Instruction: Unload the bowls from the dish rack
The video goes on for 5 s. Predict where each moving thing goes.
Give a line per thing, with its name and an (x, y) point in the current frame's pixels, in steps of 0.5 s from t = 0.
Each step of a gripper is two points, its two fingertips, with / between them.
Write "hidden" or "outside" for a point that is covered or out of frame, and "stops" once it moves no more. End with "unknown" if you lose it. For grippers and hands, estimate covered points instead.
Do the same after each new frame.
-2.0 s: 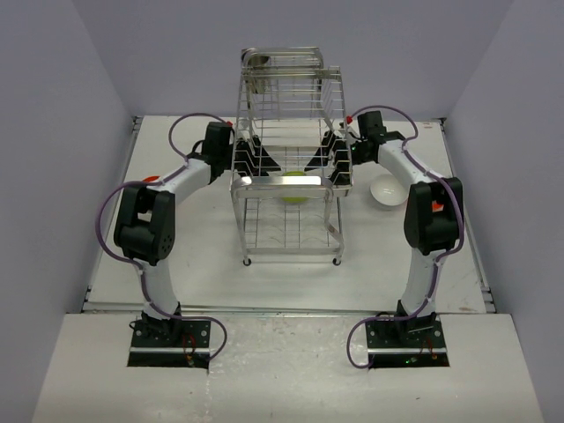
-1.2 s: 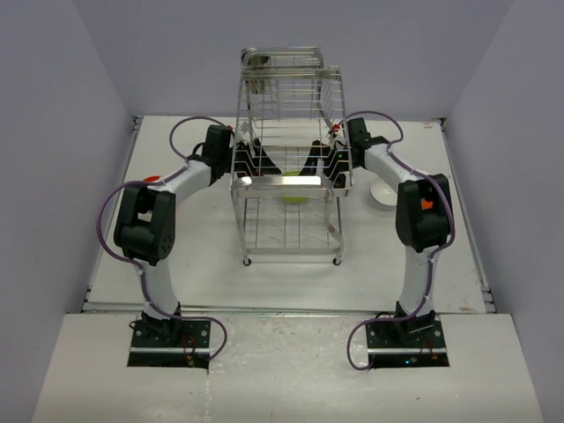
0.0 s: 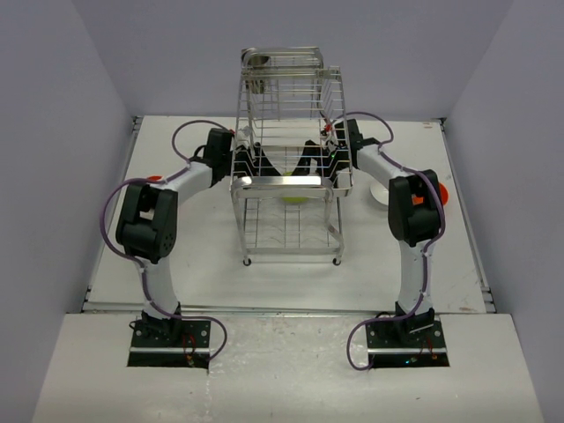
green bowl with white interior: (294, 187) (293, 186) (287, 187) (287, 188) (288, 187) (288, 187) (287, 187) (287, 184) (287, 183) (289, 194) (296, 222)
robot's left gripper: (268, 184)/(280, 177) (269, 186)/(281, 179) (269, 187)/(281, 180) (269, 185)/(281, 178) (269, 185)/(281, 178) (272, 189)/(284, 182) (272, 190)/(284, 183) (274, 189)/(285, 181) (273, 187)/(284, 180) (275, 186)/(286, 179) (281, 191)/(291, 184)
robot's right gripper: (292, 179)/(311, 190) (292, 175)/(311, 185) (289, 173)/(305, 183) (289, 176)/(305, 185) (290, 181)/(306, 190) (289, 183)/(305, 192) (287, 183)/(303, 192) (290, 180)/(303, 187) (293, 180)/(302, 185) (286, 177)/(292, 181) (276, 187)/(277, 188)

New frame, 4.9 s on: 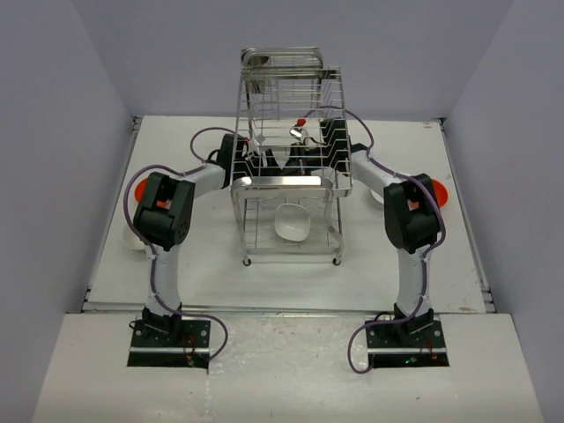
green bowl with white interior: (293, 222) (305, 221) (309, 221) (309, 221) (309, 221) (308, 221) (308, 221) (308, 219) (333, 205) (367, 202) (402, 216)
robot's left gripper: (281, 191)/(291, 184) (280, 190)/(290, 184) (276, 185)/(287, 179) (275, 184)/(287, 179) (275, 190)/(286, 184) (275, 189)/(286, 183) (274, 191)/(286, 185) (273, 190)/(285, 184) (271, 188)/(282, 182) (251, 179)/(264, 173) (224, 176)/(239, 170)
robot's right gripper: (275, 184)/(276, 185) (284, 193)/(286, 194) (317, 188)/(323, 189) (330, 212)/(337, 214) (330, 212)/(338, 214) (324, 208)/(332, 209) (320, 220)/(326, 221) (320, 222)/(320, 223) (331, 192)/(331, 192) (380, 210)/(380, 210) (418, 225)/(418, 226)

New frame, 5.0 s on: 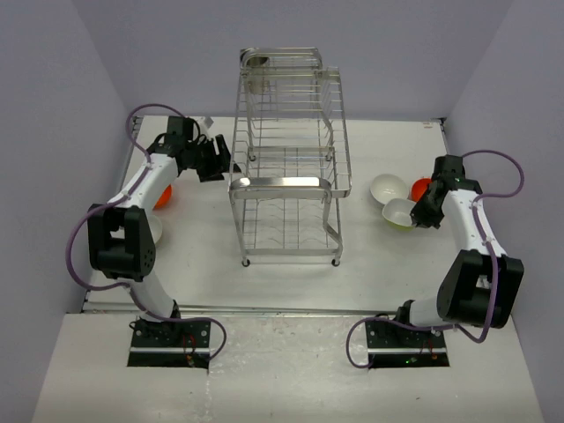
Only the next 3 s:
green bowl with white interior: (400, 214) (418, 232) (424, 233) (429, 233) stops
robot's left gripper: (225, 177)/(240, 171) (220, 177)/(235, 171) (216, 175)/(232, 168) (216, 175)/(232, 169) (212, 175)/(229, 169) (206, 173)/(224, 168) (189, 171)/(212, 166)
robot's right gripper: (416, 225)/(416, 225) (434, 244)/(434, 244) (440, 240)/(440, 240) (436, 244)/(449, 255) (436, 215)/(454, 233) (393, 171)/(421, 188) (370, 194)/(399, 205)

